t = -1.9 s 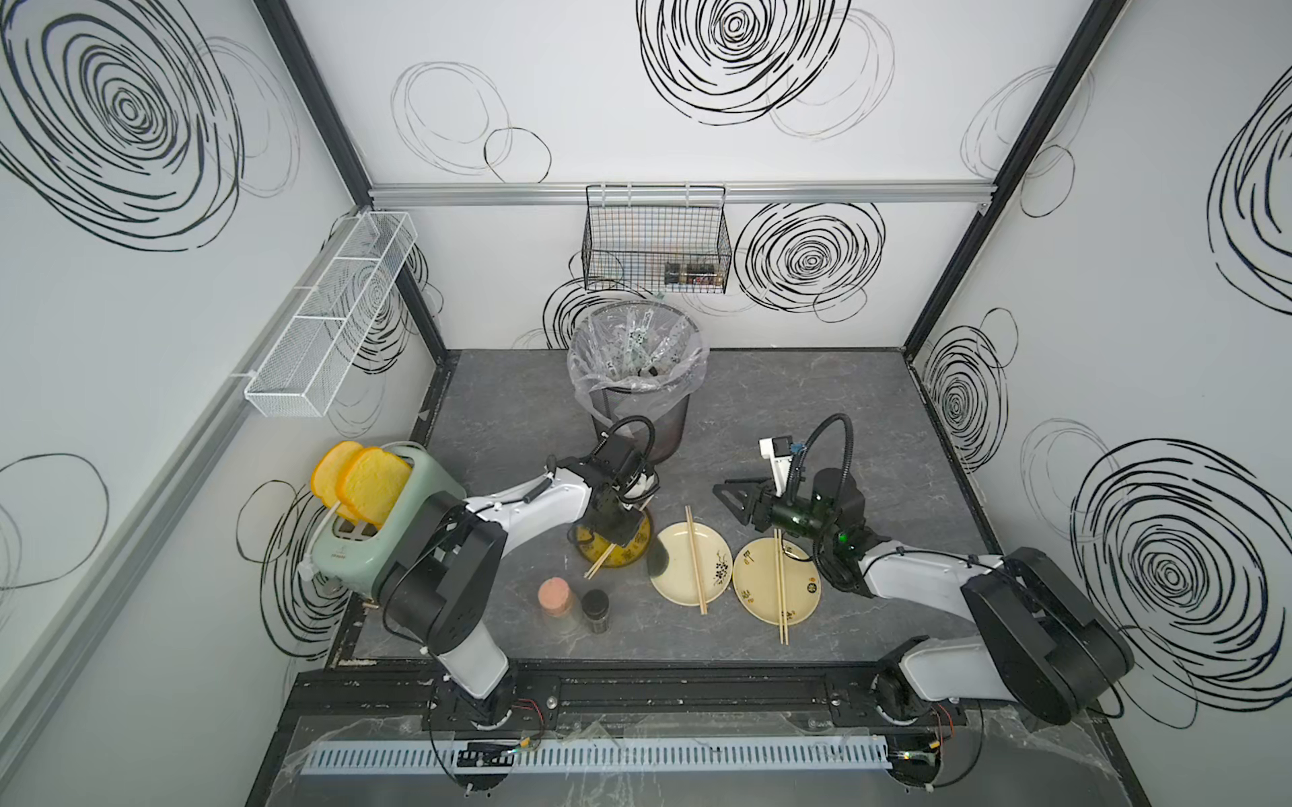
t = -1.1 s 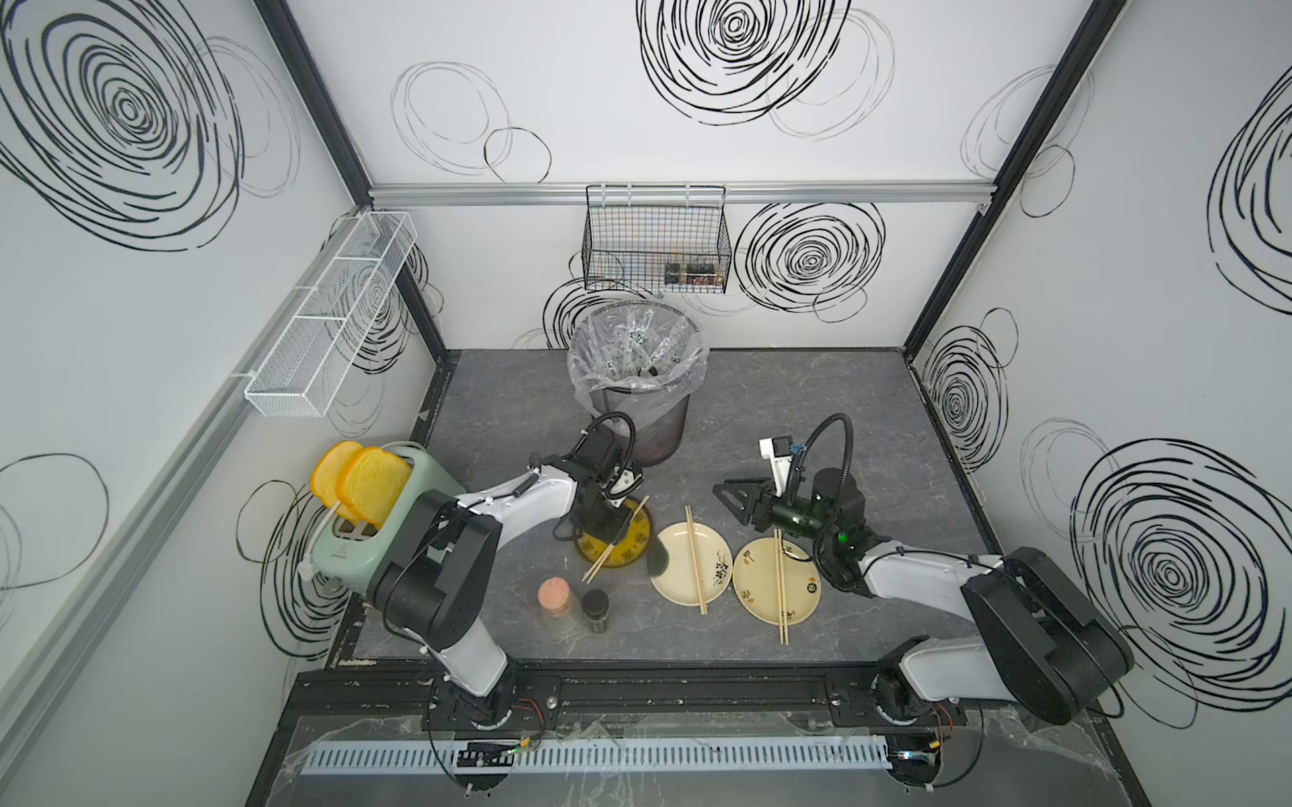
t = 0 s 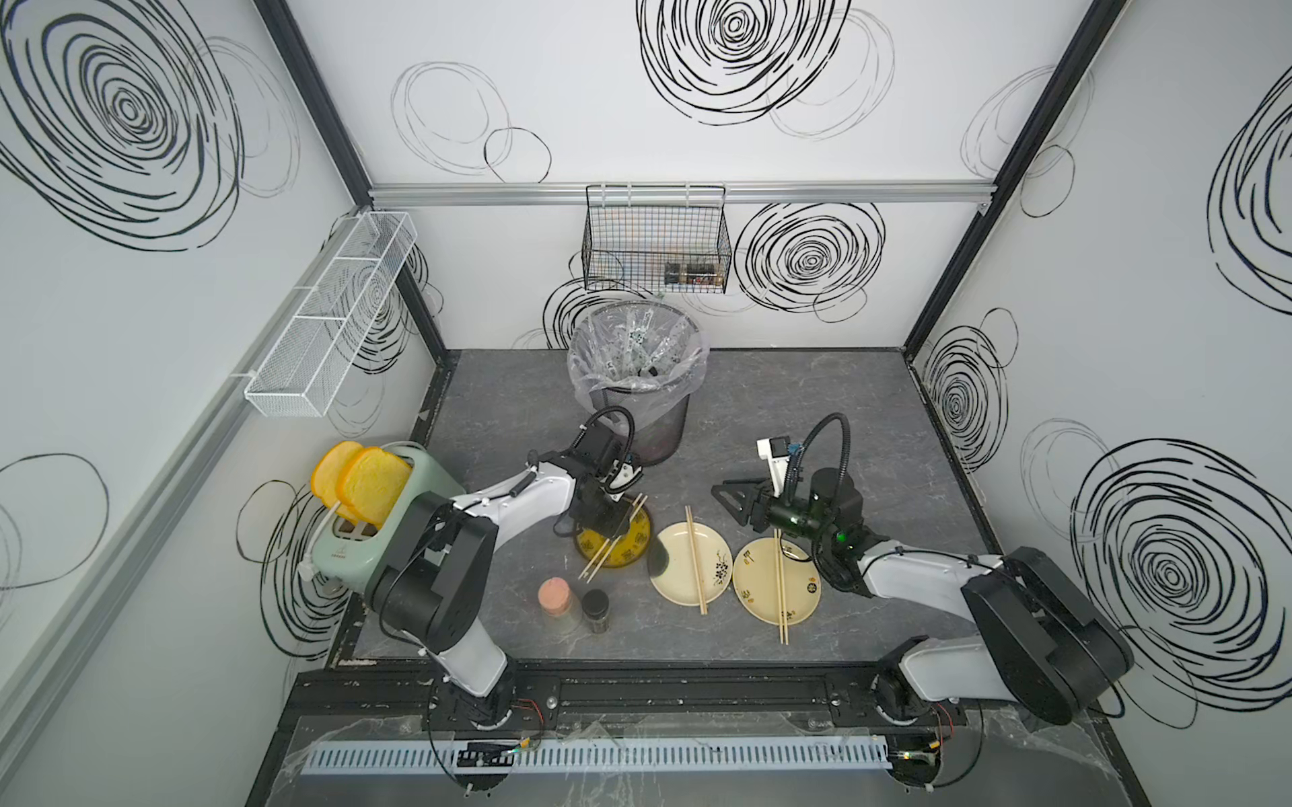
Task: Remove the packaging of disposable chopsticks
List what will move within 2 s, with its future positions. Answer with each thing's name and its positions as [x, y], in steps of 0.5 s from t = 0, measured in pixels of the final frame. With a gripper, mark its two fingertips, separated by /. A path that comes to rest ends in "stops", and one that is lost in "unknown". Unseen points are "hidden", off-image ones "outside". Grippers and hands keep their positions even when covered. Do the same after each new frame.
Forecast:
robot's left gripper: [614, 524]/[627, 530] [622, 501]/[635, 508] [634, 491]/[649, 500] [631, 487]/[647, 497] [538, 448]/[586, 450]
robot's right gripper: [712, 490]/[723, 485] [713, 489]/[725, 483] [804, 447]/[832, 450] [872, 474]/[908, 485] [844, 458]/[892, 467]

